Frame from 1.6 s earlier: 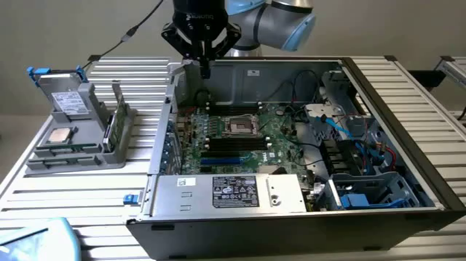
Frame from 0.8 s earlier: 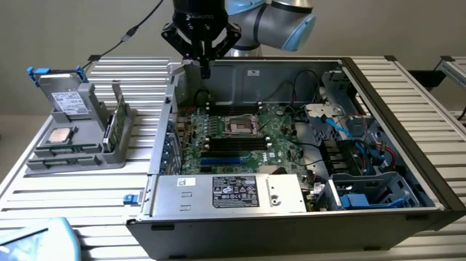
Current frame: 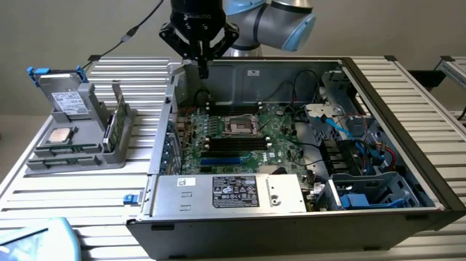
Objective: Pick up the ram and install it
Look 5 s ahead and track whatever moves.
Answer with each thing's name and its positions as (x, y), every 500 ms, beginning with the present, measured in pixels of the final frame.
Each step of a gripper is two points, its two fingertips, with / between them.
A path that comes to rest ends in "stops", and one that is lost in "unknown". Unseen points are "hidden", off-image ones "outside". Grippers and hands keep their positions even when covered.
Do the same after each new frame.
gripper: (204, 75)/(204, 75) (195, 75)/(195, 75) (183, 75)/(183, 75) (171, 75)/(171, 75) (158, 76)/(158, 76) (146, 76)/(146, 76) (133, 77)/(133, 77) (121, 78)/(121, 78) (112, 79)/(112, 79) (104, 81)/(103, 81) (96, 82)/(96, 82)

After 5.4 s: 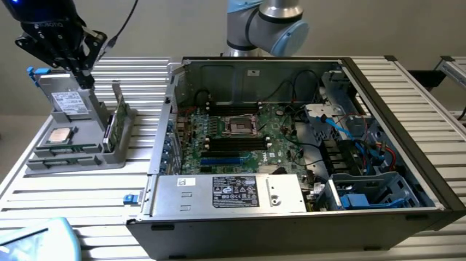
gripper: (89, 84)/(89, 84) (80, 86)/(80, 86) (69, 88)/(69, 88) (55, 90)/(55, 90) (42, 92)/(42, 92) (35, 95)/(35, 95) (34, 99)/(34, 99) stops

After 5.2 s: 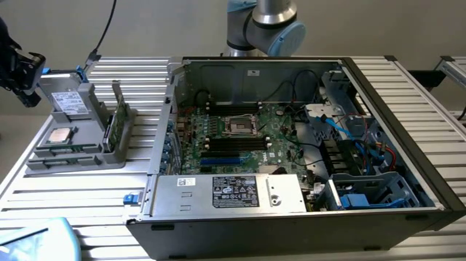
gripper: (33, 101)/(33, 101) (33, 102)/(33, 102) (33, 102)/(33, 102) (33, 103)/(33, 103) (33, 104)/(33, 104) (33, 105)/(33, 105) (33, 106)/(33, 106) (33, 107)/(33, 107) (34, 108)/(34, 108) stops

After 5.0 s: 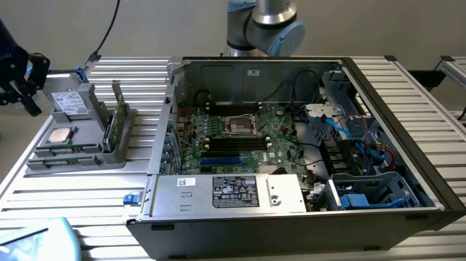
gripper: (34, 111)/(34, 111) (35, 112)/(35, 112) (35, 114)/(35, 114) (36, 115)/(36, 116) (37, 117)/(37, 117) (38, 119)/(38, 119) (39, 121)/(39, 121) (40, 124)/(40, 124) (42, 126)/(41, 126) (42, 125)/(41, 126) (46, 122)/(40, 132)

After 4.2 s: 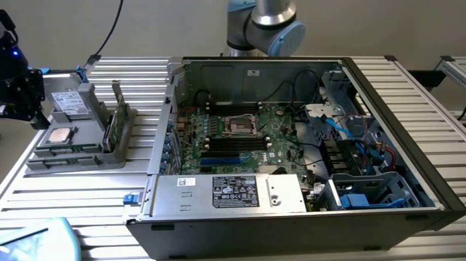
gripper: (41, 126)/(41, 126) (43, 124)/(40, 128) (47, 124)/(41, 134) (49, 127)/(44, 138) (51, 131)/(46, 141) (53, 134)/(49, 144) (55, 137)/(51, 147) (57, 140)/(54, 150) (58, 143)/(56, 152) (60, 145)/(58, 155) (62, 148)/(60, 158)

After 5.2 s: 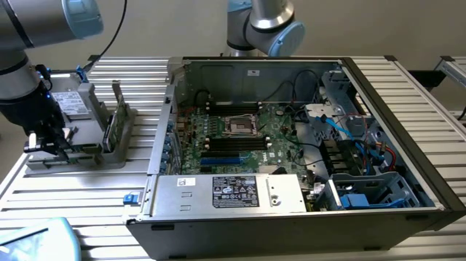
gripper: (63, 149)/(61, 158) (66, 151)/(63, 161) (68, 153)/(64, 163) (70, 156)/(66, 166) (70, 156)/(67, 166) (70, 158)/(67, 165) (69, 161)/(68, 162) stops

